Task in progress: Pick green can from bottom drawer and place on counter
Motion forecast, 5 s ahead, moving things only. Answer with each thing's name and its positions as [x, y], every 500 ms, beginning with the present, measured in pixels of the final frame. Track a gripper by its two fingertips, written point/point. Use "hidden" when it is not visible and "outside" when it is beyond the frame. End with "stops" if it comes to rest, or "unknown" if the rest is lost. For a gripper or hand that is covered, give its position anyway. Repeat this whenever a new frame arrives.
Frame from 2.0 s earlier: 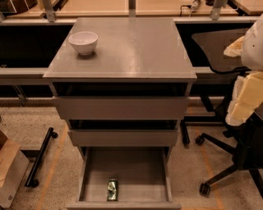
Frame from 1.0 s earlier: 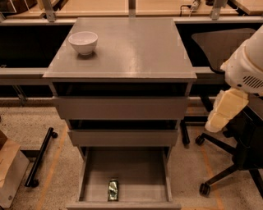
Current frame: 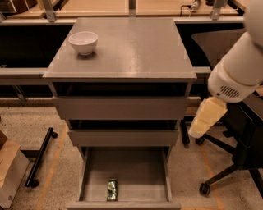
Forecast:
robot gripper: [194, 136]/[192, 131] [170, 152]/[169, 148] [152, 159]/[151, 155] [151, 159]/[150, 155] [148, 158]/[147, 155] [143, 157]/[142, 154] [138, 156]/[138, 153] [130, 167]/[130, 164] [123, 174]/[122, 171] [124, 174]/[123, 170] [119, 172]/[119, 169]

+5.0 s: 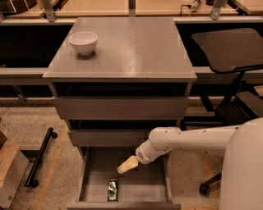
green can: [113, 190] [113, 190] [113, 190] [113, 190] [113, 190] [113, 190] [113, 190] [113, 190] [113, 190] [111, 190] [106, 189]
robot gripper: [119, 172]/[119, 169] [116, 172]/[115, 169] [114, 173]/[114, 170] [111, 176]/[111, 173] [104, 182]/[104, 179] [104, 183]/[104, 180] [101, 186]/[101, 183] [98, 189]/[98, 186] [96, 192]/[96, 189] [100, 191]/[103, 190] [100, 192]/[106, 192]

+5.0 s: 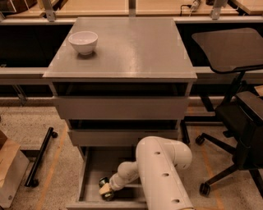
green can: [106, 189] [106, 186] [107, 182] [109, 177] [114, 168] [122, 167] [130, 162] [130, 160] [127, 155] [123, 149] [117, 139]
robot gripper: [100, 192]/[106, 192] [100, 189]/[105, 188] [100, 186]/[105, 184] [103, 181]/[106, 179] [109, 174]/[111, 170] [118, 173]/[120, 169] [127, 169]/[127, 164] [126, 167]/[127, 163] [123, 163]/[124, 158] [119, 158]/[120, 152] [114, 151]/[114, 143]

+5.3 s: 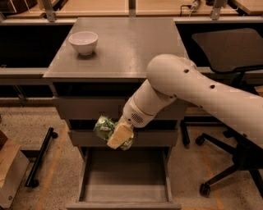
green can: [113, 133] [113, 132] [115, 120] [122, 87] [124, 63] [125, 73] [131, 67] [136, 52] [142, 43] [141, 42] [138, 51]
robot gripper: [111, 146]/[111, 137] [110, 145]/[110, 136] [111, 133]/[112, 124] [118, 99]/[119, 91] [121, 76]/[121, 67] [121, 84]/[122, 76] [129, 80]/[129, 71] [134, 63]/[134, 55] [140, 55]/[141, 46] [139, 52]/[140, 44] [135, 59]/[138, 49]

